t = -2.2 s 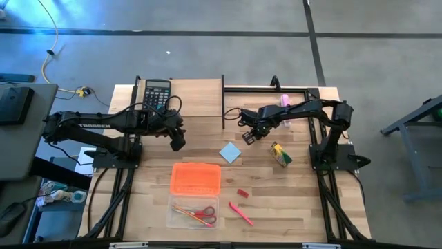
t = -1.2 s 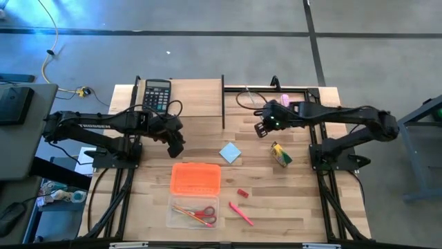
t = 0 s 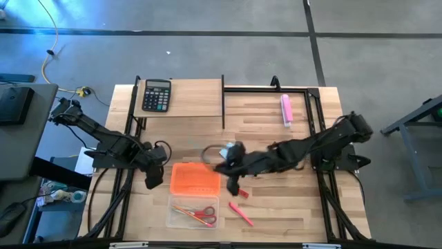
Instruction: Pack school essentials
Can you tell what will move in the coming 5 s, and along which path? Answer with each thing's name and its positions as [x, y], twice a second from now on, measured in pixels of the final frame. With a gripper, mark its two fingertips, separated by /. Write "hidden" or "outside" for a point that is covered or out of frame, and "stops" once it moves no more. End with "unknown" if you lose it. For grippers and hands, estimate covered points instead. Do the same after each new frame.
robot's right gripper: [215, 170]/[215, 170] [210, 204]/[210, 204] [211, 207]/[211, 206] [212, 201]/[211, 200] [212, 203]/[210, 198] [216, 194]/[216, 188] [231, 177]/[231, 171] [242, 170]/[243, 164] [243, 190]/[247, 185] [234, 207]/[240, 200] [230, 211]/[235, 205]

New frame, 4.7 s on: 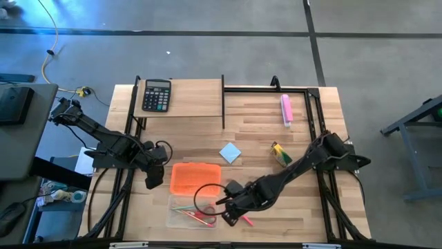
pink pen: [241, 214] [241, 214] [241, 214] [241, 214] [241, 213] hidden hidden [195, 210] [195, 211] [196, 206] [196, 206]
robot's right gripper: [229, 211]/[235, 204] [232, 211]/[237, 205] [234, 212]/[239, 206] [239, 208]/[242, 205] [242, 206]/[243, 205] [230, 208]/[232, 206] [193, 201]/[194, 200] [192, 208]/[192, 206] [193, 211]/[196, 203] [199, 197]/[203, 189] [207, 179]/[212, 170]

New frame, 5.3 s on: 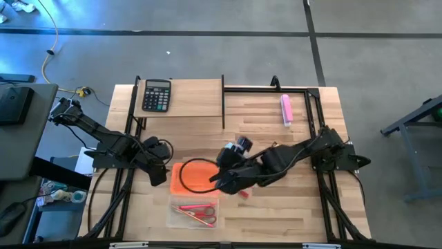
robot's left gripper: [167, 158]/[170, 171] [185, 154]/[186, 168] [195, 138]/[197, 152] [197, 130]/[200, 143] [204, 119]/[207, 133] [213, 114]/[216, 128] [224, 126]/[228, 138] [233, 135]/[235, 149] [230, 130]/[233, 144] [228, 136]/[234, 148] [228, 139]/[234, 150]
robot's right gripper: [216, 163]/[221, 154] [238, 132]/[244, 124] [262, 108]/[270, 100] [276, 115]/[281, 109] [273, 127]/[276, 121] [273, 132]/[275, 127] [272, 136]/[274, 131] stops

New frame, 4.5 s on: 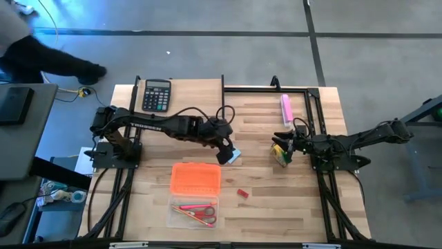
blue sticky note pad: [230, 153] [230, 153] [230, 153] [230, 153] [230, 153] [230, 153] [230, 153] [230, 153] [230, 153] [229, 152] [222, 157]
robot's left gripper: [228, 136]/[234, 148] [228, 139]/[234, 150] [224, 141]/[234, 154] [224, 143]/[235, 155] [225, 146]/[235, 158] [225, 147]/[235, 159] [225, 146]/[235, 158] [225, 147]/[235, 160] [225, 148]/[234, 161] [225, 148]/[232, 159] [224, 146]/[231, 158]

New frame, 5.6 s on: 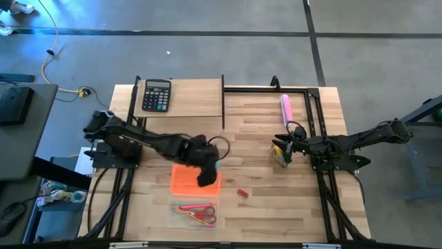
blue sticky note pad: [213, 162] [194, 194] [183, 208] [180, 211] stops
robot's left gripper: [212, 155]/[215, 170] [193, 184]/[193, 201] [184, 200]/[183, 217] [183, 203]/[181, 220] [184, 203]/[183, 223] [190, 193]/[189, 213] [201, 172]/[205, 191] [201, 148]/[209, 163] [191, 133]/[201, 147] stops
robot's right gripper: [271, 140]/[274, 136] [271, 140]/[274, 136] [271, 140]/[274, 136] [271, 140]/[274, 136] [271, 140]/[274, 136] [271, 140]/[274, 136] [271, 140]/[274, 136] [272, 139]/[273, 137] [273, 133]/[273, 130] [270, 143]/[272, 138] [261, 168]/[265, 162]

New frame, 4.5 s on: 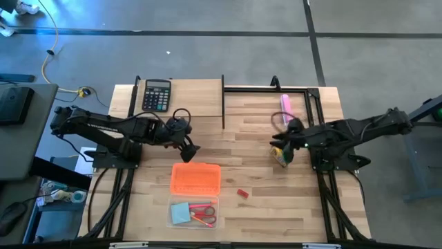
small red eraser: [242, 193] [242, 193] hidden hidden hidden hidden hidden hidden hidden [198, 211] [198, 212]
robot's left gripper: [191, 133]/[200, 147] [191, 135]/[199, 150] [185, 133]/[194, 148] [181, 132]/[190, 147] [181, 132]/[190, 147] [181, 132]/[190, 147] [181, 139]/[187, 155] [182, 136]/[186, 152] [182, 127]/[185, 144] stops
robot's right gripper: [270, 143]/[272, 138] [261, 168]/[265, 162] [246, 187]/[250, 182] [245, 192]/[248, 187] [243, 197]/[246, 192] [244, 197]/[247, 192] [246, 197]/[247, 194] [240, 199]/[242, 196] [218, 203]/[219, 200] [207, 208]/[208, 205] [208, 208]/[208, 205]

